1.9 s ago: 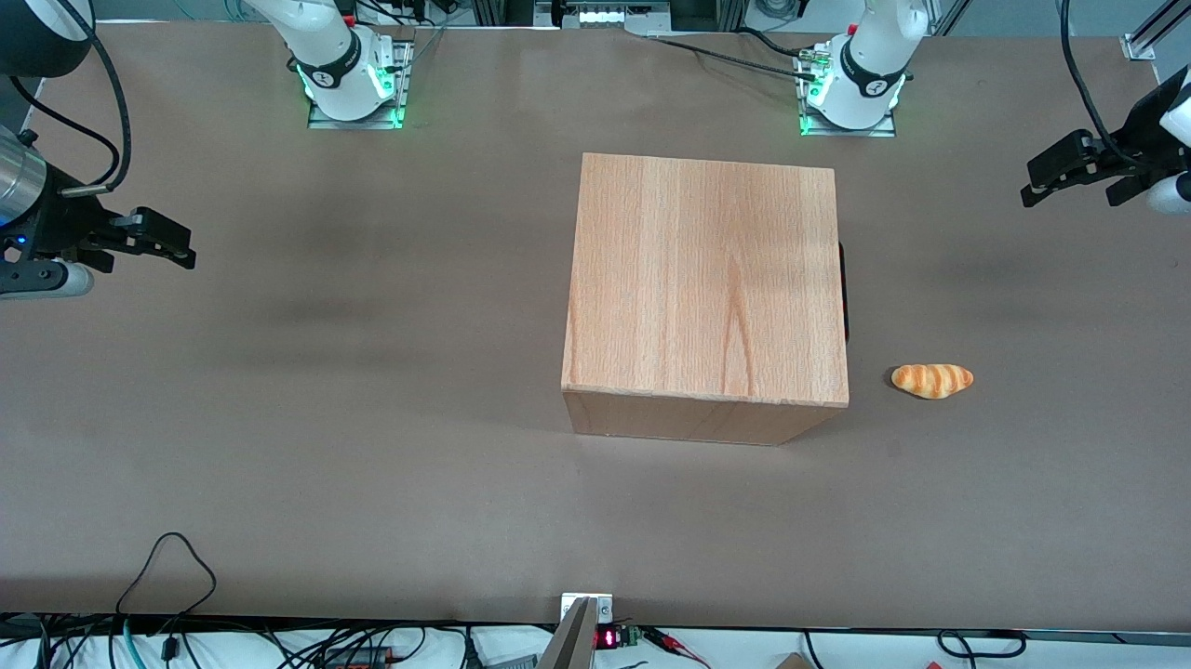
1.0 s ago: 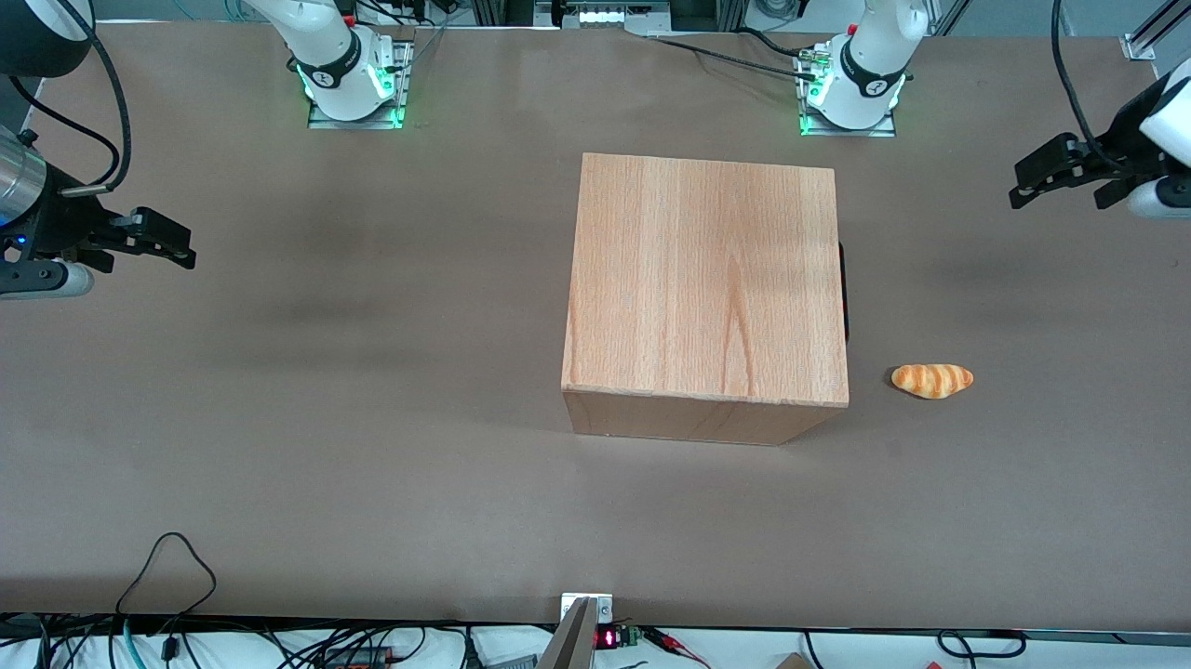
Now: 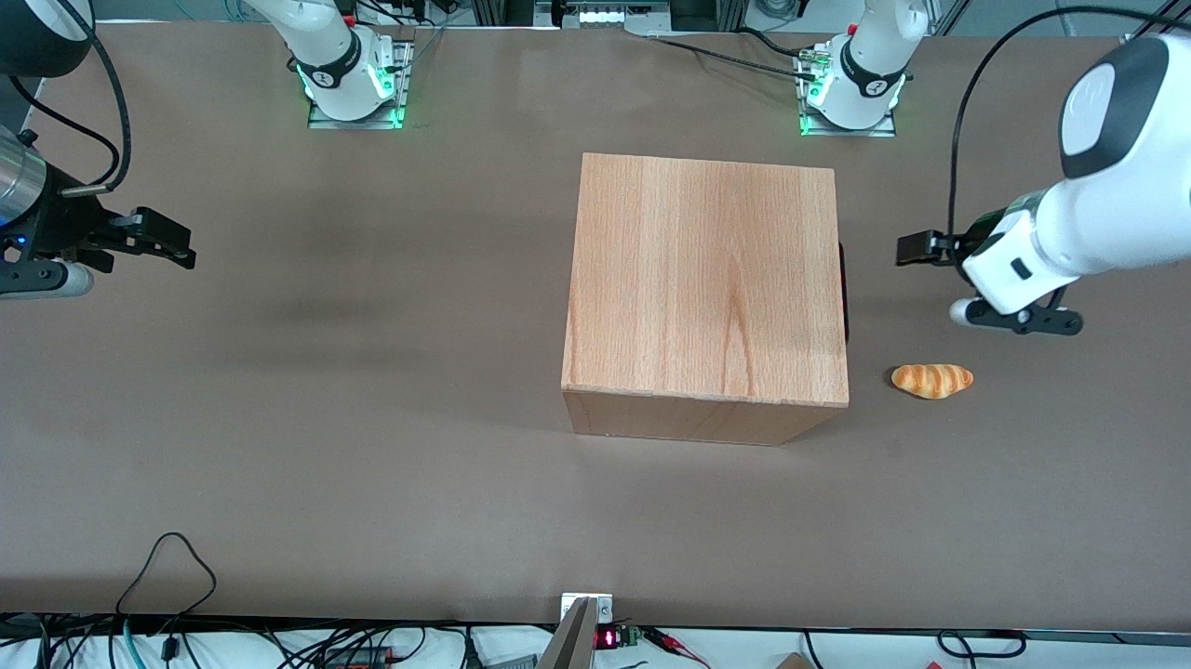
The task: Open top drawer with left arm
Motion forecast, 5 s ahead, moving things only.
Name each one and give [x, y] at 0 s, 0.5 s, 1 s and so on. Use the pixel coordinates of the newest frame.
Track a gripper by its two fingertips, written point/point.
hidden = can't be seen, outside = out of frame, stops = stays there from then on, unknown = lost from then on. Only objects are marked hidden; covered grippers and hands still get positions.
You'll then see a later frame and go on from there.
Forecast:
wooden drawer with black handle: [750, 299] [750, 299] [750, 299] [750, 299] [750, 299] [750, 299] [751, 299] [754, 299] [771, 299] [797, 301] [819, 303]
gripper: [900, 259]/[963, 266] [871, 272]/[928, 280] [847, 282]/[899, 288] [849, 287]/[899, 291] [841, 290]/[889, 294] [838, 296]/[885, 299] [835, 302]/[882, 304] [836, 307]/[883, 309] [849, 326]/[895, 326] [875, 332]/[920, 329] [907, 335]/[950, 329]

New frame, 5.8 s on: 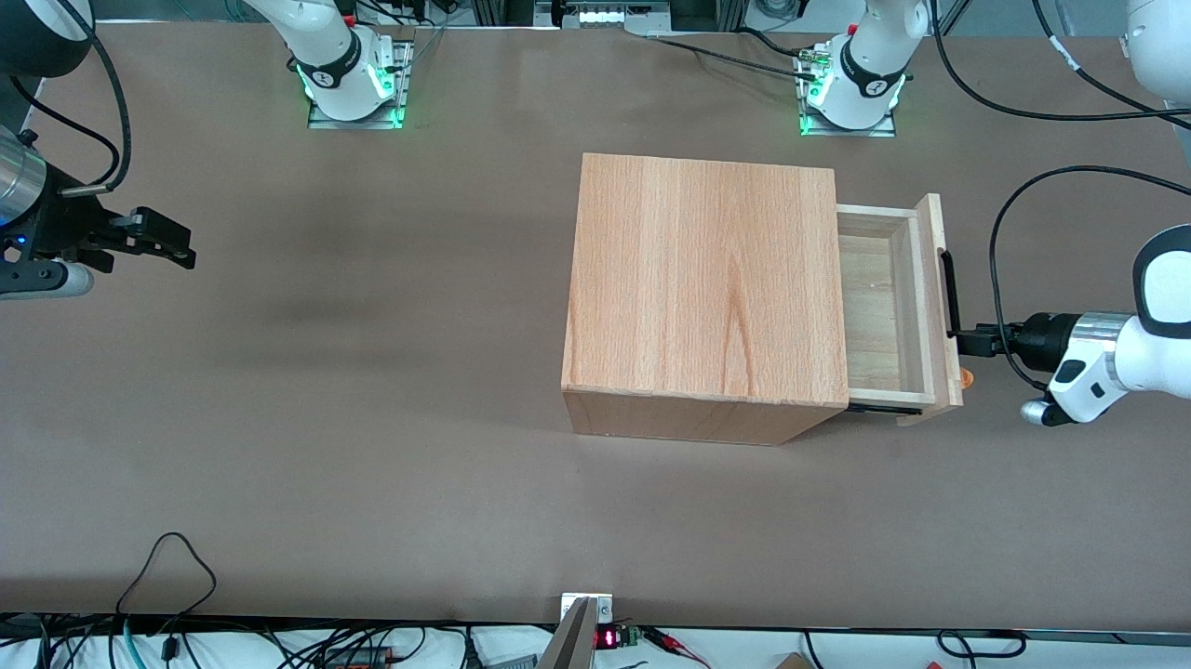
wooden drawer with black handle: [854, 307] [874, 308] [886, 308] [895, 308] [903, 309] [914, 310] [924, 311] stops
gripper: [934, 337]/[975, 331] [950, 339]/[990, 332] [961, 340]/[1001, 332] [974, 342]/[1013, 333] [984, 344]/[1023, 335] [993, 346]/[1032, 336] [1000, 347]/[1038, 337] [1010, 347]/[1047, 336] stops

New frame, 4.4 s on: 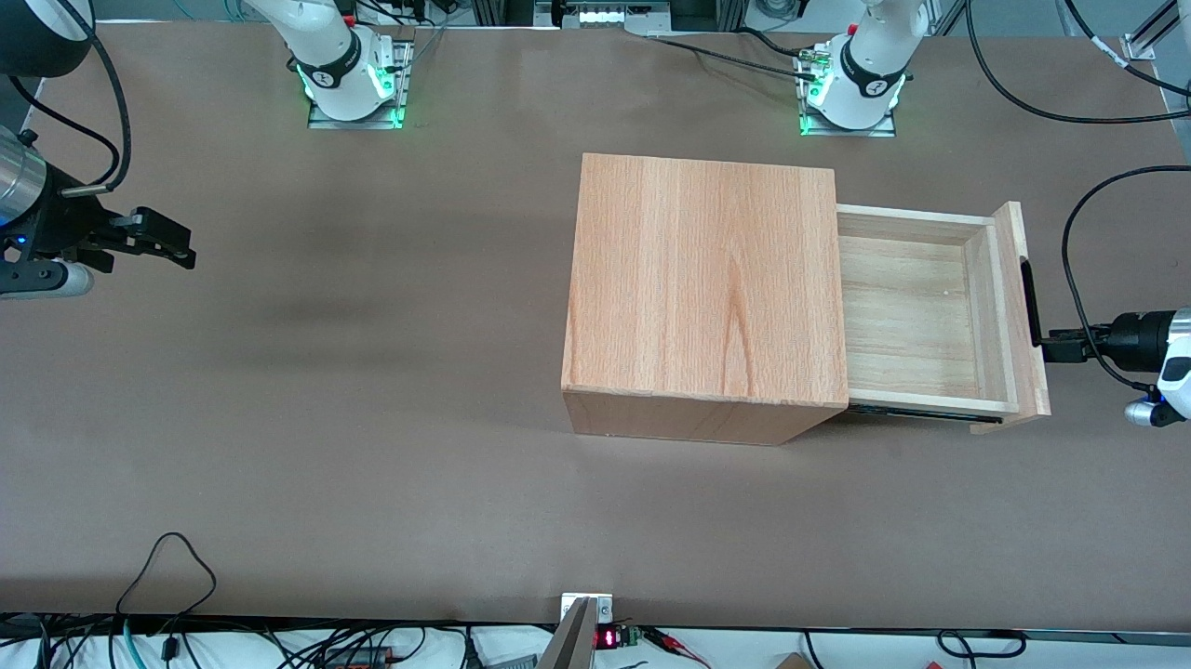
gripper: [1011, 348]/[1048, 338] [1012, 349]/[1049, 340] [1020, 352]/[1059, 346] [1020, 349]/[1058, 343] [1029, 347]/[1068, 342] [1057, 338]/[1097, 334] [1062, 328]/[1104, 327] [1071, 307]/[1121, 310] [1035, 291]/[1097, 295] [1013, 273]/[1083, 281] [985, 238]/[1064, 243]

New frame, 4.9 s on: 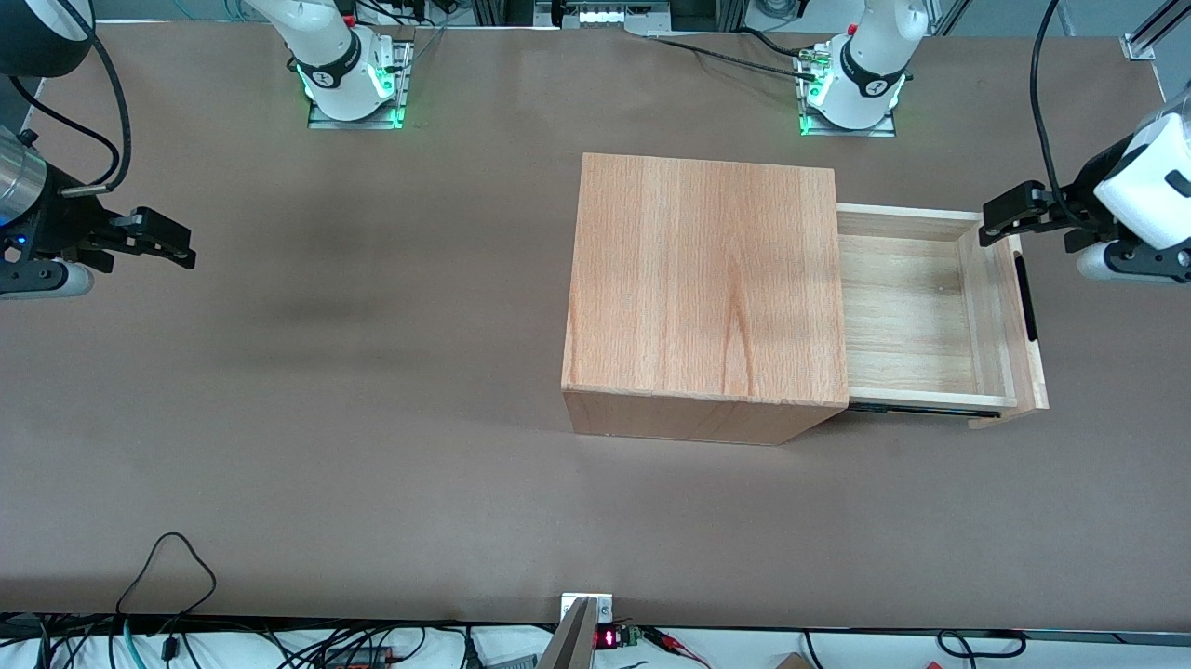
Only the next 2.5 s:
gripper: [983, 239]/[1062, 245] [996, 223]/[1071, 225] [1011, 215]/[1089, 215] stops

